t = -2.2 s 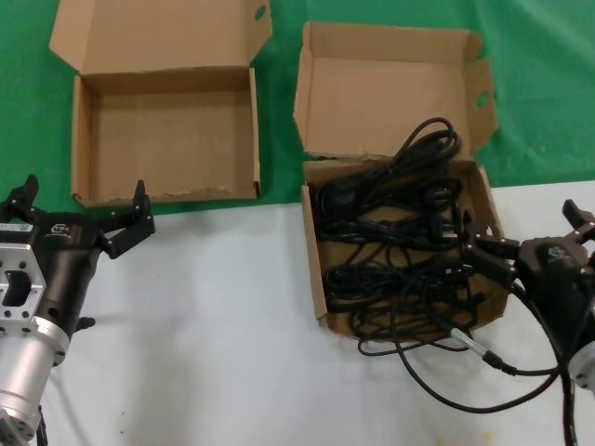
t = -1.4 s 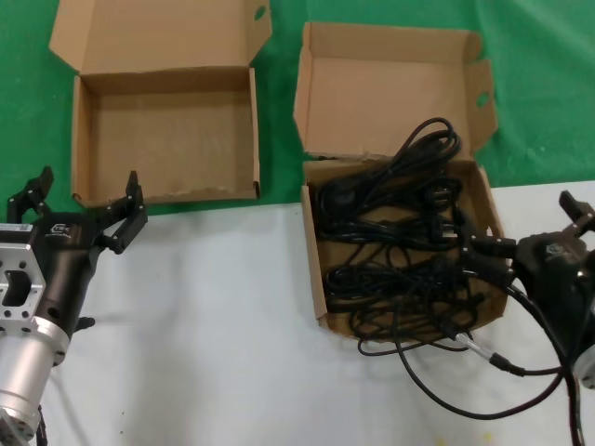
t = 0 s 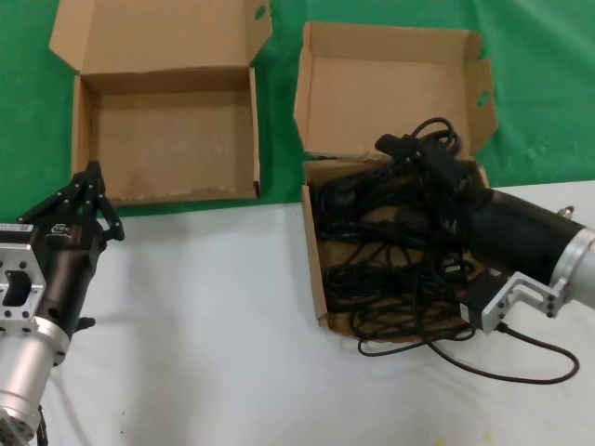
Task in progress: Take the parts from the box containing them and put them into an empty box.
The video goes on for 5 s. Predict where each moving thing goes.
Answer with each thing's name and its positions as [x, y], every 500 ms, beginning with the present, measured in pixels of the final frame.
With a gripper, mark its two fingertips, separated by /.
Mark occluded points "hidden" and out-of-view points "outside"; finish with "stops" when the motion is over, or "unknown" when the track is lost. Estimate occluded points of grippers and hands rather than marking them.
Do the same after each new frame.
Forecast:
bundled black power cord: [390, 169] [390, 169] [390, 168] [386, 164] [383, 121] [363, 85] [274, 76] [184, 68] [195, 113] stops
robot's right gripper: [378, 194]/[358, 127] [376, 177]/[355, 118] [370, 165]/[355, 127] [369, 152]/[363, 137] [377, 134]/[374, 124] [344, 52]/[343, 40] [219, 40]/[216, 28] [164, 53]/[160, 39] [182, 65]/[177, 31] [283, 65]/outside [321, 87]/outside

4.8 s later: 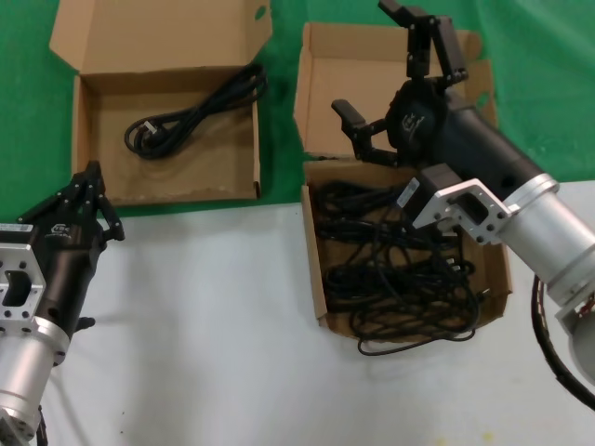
robot's left gripper: [55, 197]/[63, 197] [50, 198]/[66, 198] [33, 202]/[77, 203] [6, 211]/[94, 211] outside/[99, 218] outside/[99, 221] stops
robot's right gripper: [318, 81]/outside [332, 102]/[388, 3] [355, 126]/[430, 39] [380, 148]/[468, 79] [406, 168]/[502, 121] [436, 188]/[533, 163] [447, 195]/[544, 178] stops

